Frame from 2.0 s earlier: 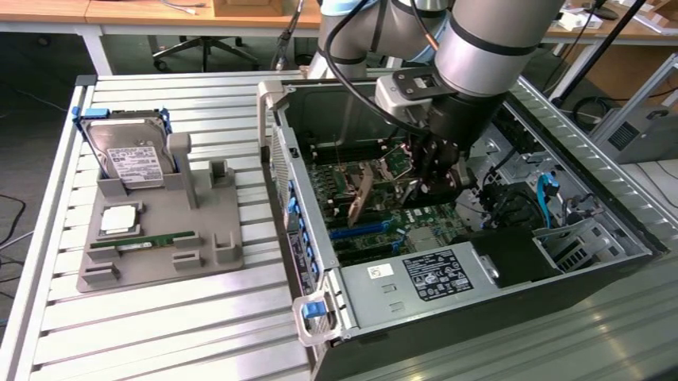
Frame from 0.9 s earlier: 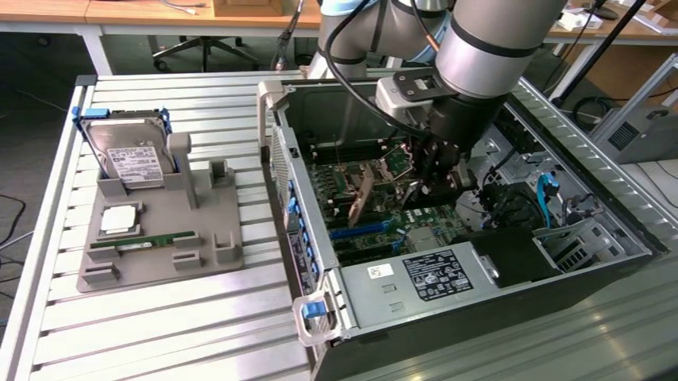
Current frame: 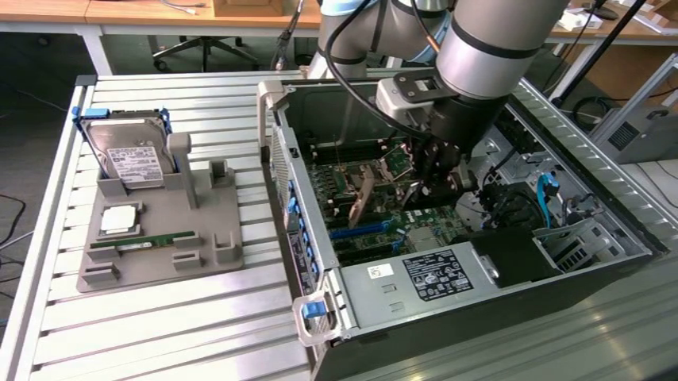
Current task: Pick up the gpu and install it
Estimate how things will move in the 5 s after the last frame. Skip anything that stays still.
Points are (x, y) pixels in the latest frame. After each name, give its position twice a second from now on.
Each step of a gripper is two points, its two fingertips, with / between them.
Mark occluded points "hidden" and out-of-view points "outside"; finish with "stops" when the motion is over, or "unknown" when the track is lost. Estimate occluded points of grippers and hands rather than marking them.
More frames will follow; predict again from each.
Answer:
graphics card with metal bracket: (411, 197) (411, 200) (411, 201) (411, 201) (410, 202) (405, 203) (399, 205) (399, 206) stops
gripper: (415, 184)/(420, 194) (415, 184)/(420, 195) (416, 188)/(421, 198) (416, 188)/(421, 198) (415, 188)/(420, 199) (413, 189)/(417, 199) (406, 193)/(411, 203) (404, 194)/(409, 204) stops

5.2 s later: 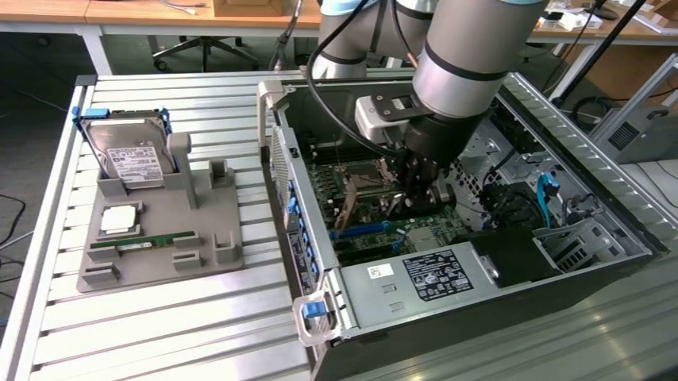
graphics card with metal bracket: (393, 207) (390, 207) (388, 207) (386, 208) (384, 208) (382, 208) (381, 208) (379, 208) (377, 207) stops
gripper: (400, 195)/(404, 205) (398, 194)/(402, 204) (395, 194)/(399, 204) (392, 194)/(397, 204) (391, 194)/(395, 204) (390, 195)/(394, 205) (388, 197)/(393, 207) (385, 198)/(390, 207) (384, 197)/(388, 207) stops

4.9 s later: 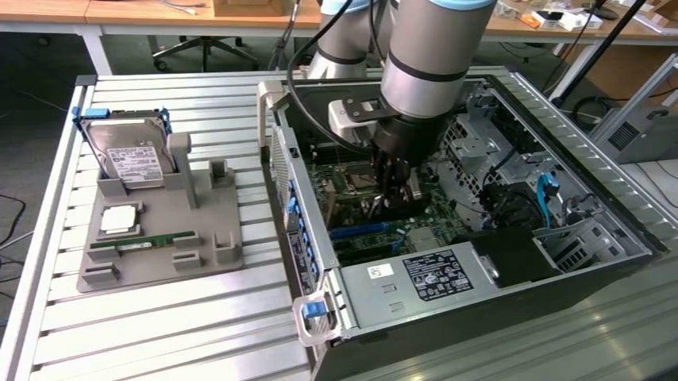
graphics card with metal bracket: (374, 206) (372, 206) (369, 206) (367, 204) (363, 205) (360, 206) (358, 208) stops
gripper: (380, 197)/(384, 206) (378, 196)/(382, 206) (375, 196)/(379, 205) (371, 196)/(375, 205) (368, 196)/(372, 205) (365, 198)/(368, 207) (363, 200)/(367, 209) stops

